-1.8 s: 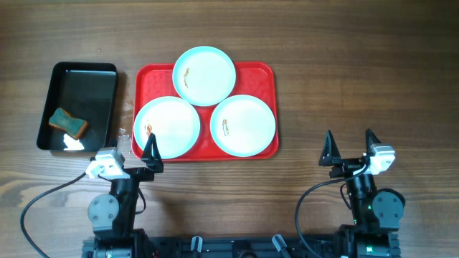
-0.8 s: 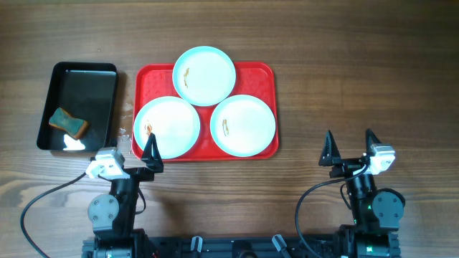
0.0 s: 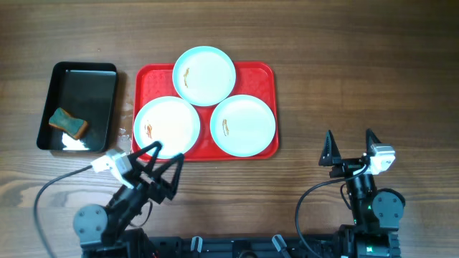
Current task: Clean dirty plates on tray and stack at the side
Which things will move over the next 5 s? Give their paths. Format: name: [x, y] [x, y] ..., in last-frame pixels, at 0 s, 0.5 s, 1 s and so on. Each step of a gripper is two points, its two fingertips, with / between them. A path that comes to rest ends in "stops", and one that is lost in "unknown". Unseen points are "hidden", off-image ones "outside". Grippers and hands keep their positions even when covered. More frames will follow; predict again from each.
green and orange sponge: [68, 123] [68, 123] [68, 123] [70, 125] [71, 124] [71, 125] [71, 127] [71, 128] [72, 128] [71, 129] [68, 97]
robot's left gripper: [160, 143]/[181, 155] [86, 113]/[114, 86] [61, 136]/[81, 108] [70, 135]/[79, 122] [57, 138]/[77, 113] [56, 141]/[77, 116] [72, 132]/[74, 129] [62, 135]/[76, 117] [62, 133]/[74, 117] [65, 132]/[67, 129] [60, 88]/[60, 88]

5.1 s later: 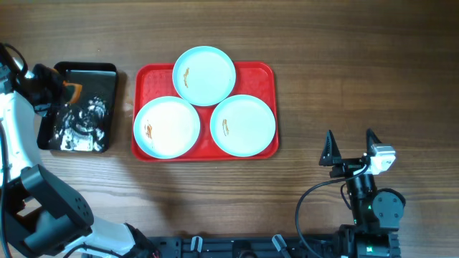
green and orange sponge: [67, 89] [98, 75] [84, 71] [75, 69] [81, 86] [63, 68] [72, 84] [76, 87] [70, 76] [70, 92] [77, 109]
robot's left gripper: [62, 87]/[62, 87] [97, 76]/[97, 76] [77, 85]/[77, 85] [71, 65]/[71, 65] [73, 81]/[73, 81] [71, 81]/[71, 81] [58, 48]/[58, 48] [83, 98]/[83, 98] [64, 64]/[64, 64] [67, 74]/[67, 74] [76, 107]/[76, 107]

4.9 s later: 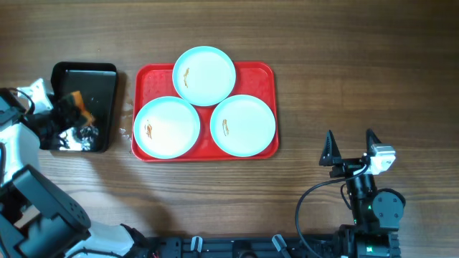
green and orange sponge: [78, 110] [67, 102] [59, 97] [59, 97] [59, 97] [65, 92] [71, 93] [97, 100] [133, 107] [147, 116] [146, 125]
robot's left gripper: [76, 111]/[76, 111] [58, 93]/[58, 93] [58, 99]/[58, 99] [58, 99]/[58, 99] [58, 99]/[58, 99] [63, 94]/[63, 94] [86, 88]/[86, 88] [66, 92]/[66, 92] [115, 103]/[115, 103] [155, 126]/[155, 126] [154, 133]/[154, 133]
robot's right gripper: [330, 131]/[367, 130] [333, 139]/[324, 132] [254, 101]/[284, 90] [183, 113]/[202, 106] [188, 121]/[201, 115] [192, 121]/[200, 118] [196, 120]/[197, 119] stops

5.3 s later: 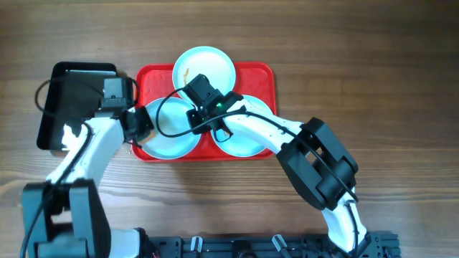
green and orange sponge: [146, 129] [161, 112] [174, 117] [165, 129] [153, 127] [155, 122] stops
light blue plate: [169, 128] [182, 120] [177, 128] [172, 132] [176, 126] [199, 90] [220, 66] [271, 66] [332, 81] [329, 93] [329, 93]
robot's left gripper: [139, 129]/[139, 129] [157, 113]/[157, 112] [174, 119]/[174, 119] [166, 130]/[166, 130] [132, 126]/[132, 126] [152, 118]/[152, 118] stops
robot's right gripper: [198, 121]/[198, 121] [210, 103]/[210, 103] [206, 115]/[206, 115] [202, 120]/[203, 120] [205, 117]/[205, 117] [227, 79]/[227, 79] [232, 55]/[233, 55] [258, 71]/[258, 71] [360, 100]/[363, 102] [238, 77]/[269, 75] [227, 75]/[246, 75]

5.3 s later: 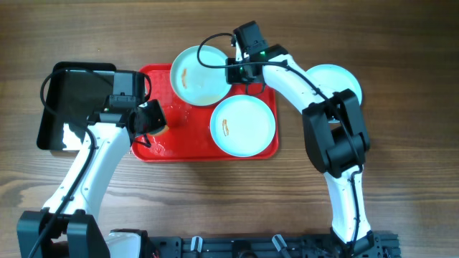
green and orange sponge: [158, 120] [153, 119] [143, 116] [105, 99] [96, 94] [87, 88] [117, 102] [147, 117] [153, 117] [153, 113] [153, 109]
light blue plate: [202, 75] [180, 102] [175, 116] [175, 118] [175, 118] [176, 119] [174, 116] [172, 114] [178, 101] [187, 87] [196, 72]
robot's left gripper: [153, 118]/[153, 118] [153, 119]/[153, 119] [145, 116]/[146, 116] [76, 108]/[76, 108] [82, 119]/[82, 119] [87, 91]/[87, 91] [163, 111]/[163, 111] [155, 120]/[155, 120] [150, 108]/[150, 108] [148, 123]/[148, 123] [148, 106]/[148, 106]
robot's right gripper: [230, 76]/[232, 76] [206, 102]/[211, 101] [203, 107]/[203, 107] [205, 109]/[205, 109] [205, 109]/[205, 109] [205, 109]/[205, 109] [204, 107]/[204, 107] [203, 108]/[203, 108] [204, 107]/[205, 107] [205, 107]/[205, 107] [217, 83]/[217, 83]

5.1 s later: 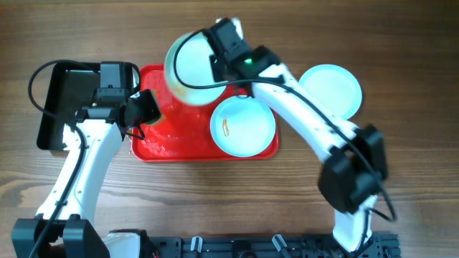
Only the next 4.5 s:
light blue plate: [197, 69] [220, 55] [234, 64] [269, 75] [304, 85] [329, 93] stops
light blue plate: [242, 125] [242, 125] [242, 125] [242, 125] [242, 125] [242, 125] [242, 125] [242, 125] [209, 119] [212, 122]
robot's right gripper: [229, 59]/[229, 59] [236, 28]/[237, 28] [262, 51]/[262, 50] [370, 84]/[370, 84] [343, 93]/[354, 100] [274, 126]/[283, 128] [271, 131]/[280, 134] [268, 135]/[275, 137] [227, 142]/[236, 143] [239, 125]/[248, 127]

